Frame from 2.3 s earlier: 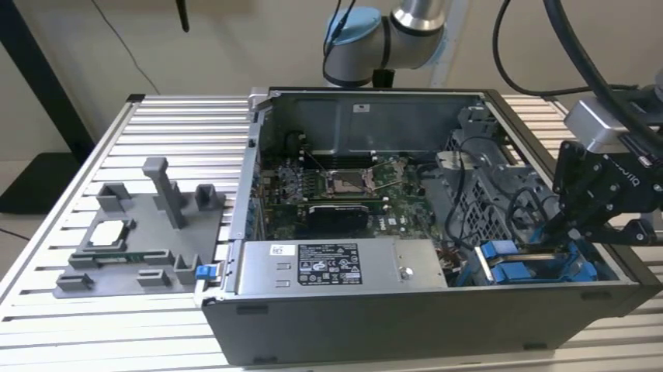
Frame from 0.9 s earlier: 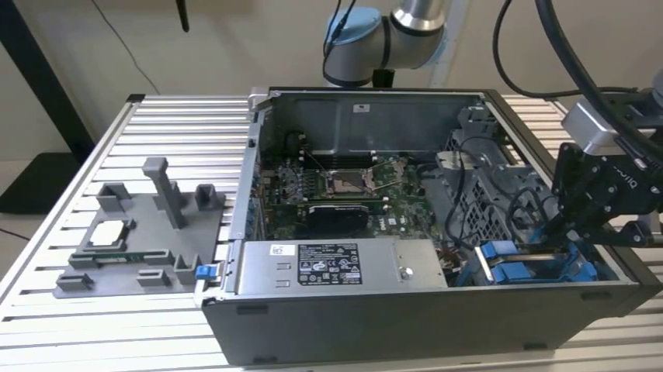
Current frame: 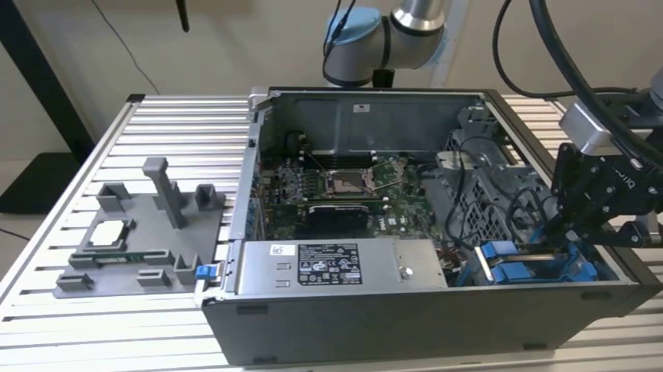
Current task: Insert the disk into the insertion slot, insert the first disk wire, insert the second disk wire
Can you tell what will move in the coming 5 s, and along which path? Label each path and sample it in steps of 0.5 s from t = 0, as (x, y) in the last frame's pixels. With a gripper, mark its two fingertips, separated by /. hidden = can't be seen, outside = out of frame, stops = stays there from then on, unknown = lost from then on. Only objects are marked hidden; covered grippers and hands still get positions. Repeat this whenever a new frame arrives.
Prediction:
gripper: (557, 234)/(557, 234) (557, 234)/(557, 234) (556, 234)/(556, 234) (555, 234)/(555, 234) (554, 235)/(554, 235) (555, 236)/(555, 236) (555, 236)/(555, 236) (555, 237)/(555, 237) (550, 225)/(564, 247) (542, 204)/(580, 266) (544, 200)/(582, 262)

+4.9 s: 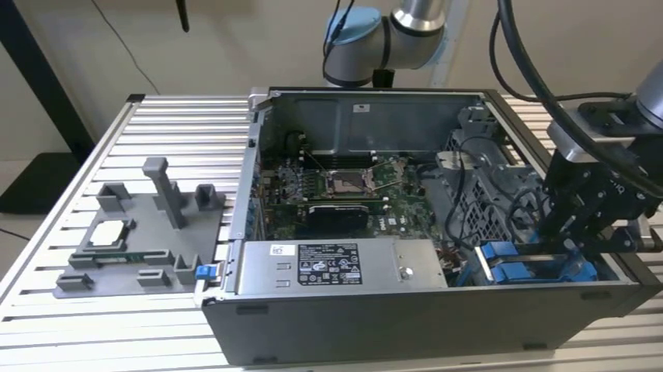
gripper: (543, 202)/(581, 264) (549, 190)/(590, 253) (555, 180)/(598, 244) (556, 176)/(600, 239) (555, 172)/(597, 233) (557, 168)/(599, 227) (562, 165)/(604, 223) (567, 164)/(611, 223) stops

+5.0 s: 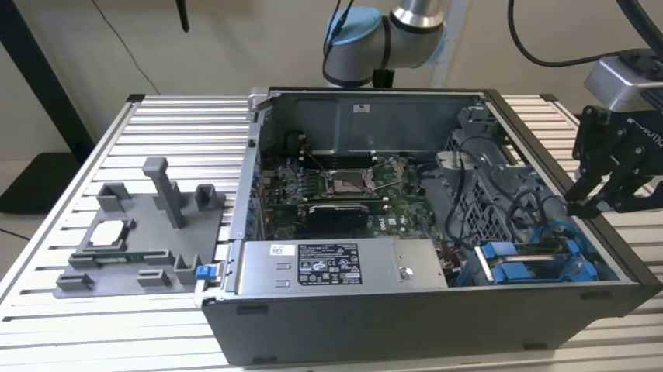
gripper: (568, 168)/(614, 226) (568, 170)/(615, 229) (567, 171)/(615, 230) (566, 172)/(613, 230) (581, 206)/(581, 206) (580, 206)/(580, 206) (580, 206)/(580, 206) (580, 206)/(580, 206) (580, 206)/(580, 206) (581, 202)/(581, 202) (576, 199)/(576, 199)

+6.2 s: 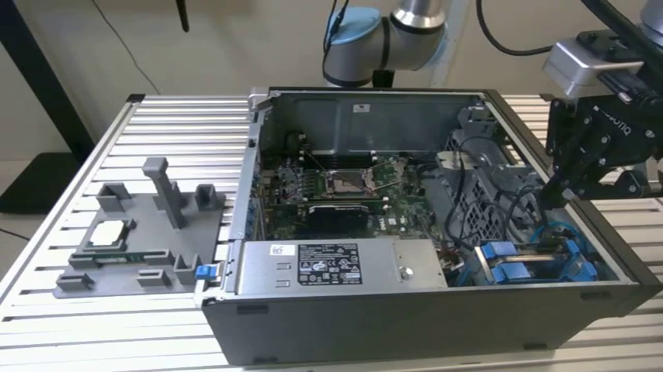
gripper: (553, 198)/(553, 198) (544, 198)/(544, 198) (539, 199)/(539, 199) (539, 202)/(539, 202) (540, 206)/(540, 206) (541, 209)/(541, 209) (541, 211)/(541, 211) (542, 216)/(542, 216) (545, 221)/(545, 221) stops

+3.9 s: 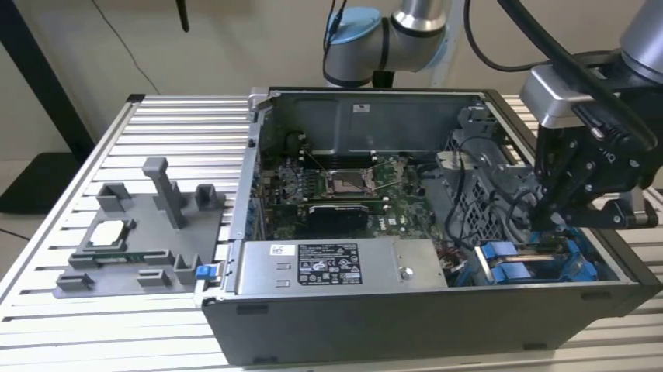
gripper: (545, 220)/(545, 220) (547, 224)/(547, 224) (547, 225)/(547, 225) (547, 225)/(547, 225) (546, 227)/(546, 227) (545, 230)/(545, 230) stops

